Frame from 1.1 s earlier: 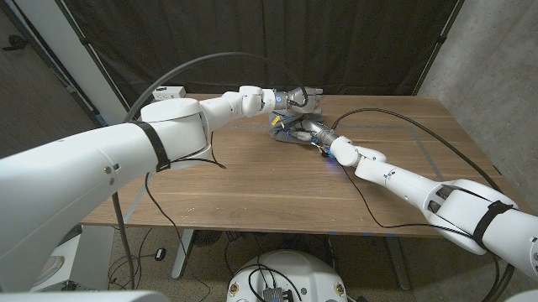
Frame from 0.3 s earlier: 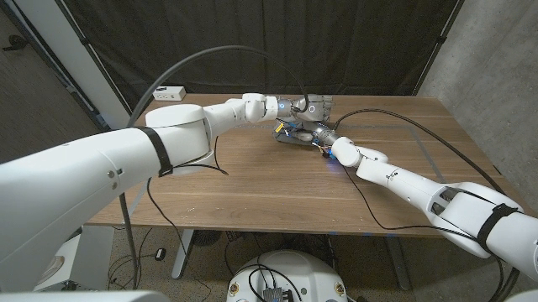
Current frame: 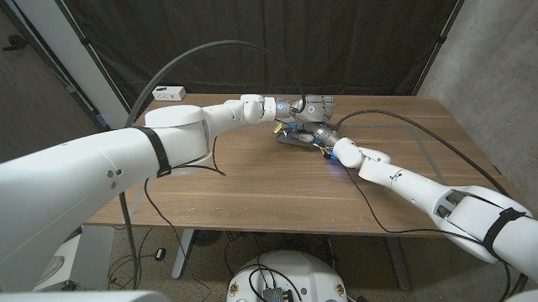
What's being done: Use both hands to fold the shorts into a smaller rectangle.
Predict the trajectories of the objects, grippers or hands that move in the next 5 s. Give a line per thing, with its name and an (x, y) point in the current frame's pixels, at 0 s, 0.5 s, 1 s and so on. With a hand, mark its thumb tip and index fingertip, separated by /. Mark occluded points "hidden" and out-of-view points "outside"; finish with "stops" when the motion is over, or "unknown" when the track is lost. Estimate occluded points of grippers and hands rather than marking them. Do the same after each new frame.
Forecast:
left robot hand: (324, 118)/(330, 117) (324, 117)/(333, 115) (324, 115)/(337, 112) (327, 103)/(343, 99) (324, 78)/(340, 65) (312, 66)/(323, 52) (295, 58)/(301, 41) (273, 53)/(275, 34) (253, 51)/(249, 33) (243, 57)/(236, 42) (236, 64)/(227, 52)
right robot hand: (292, 133)/(288, 127) (298, 129)/(294, 125) (306, 127)/(306, 123) (318, 133)/(315, 127) (319, 138)/(320, 132) (328, 129)/(329, 124) (335, 121)/(337, 116) (340, 112)/(338, 109) (342, 106)/(338, 103) (344, 104)/(340, 98) (345, 102)/(342, 95)

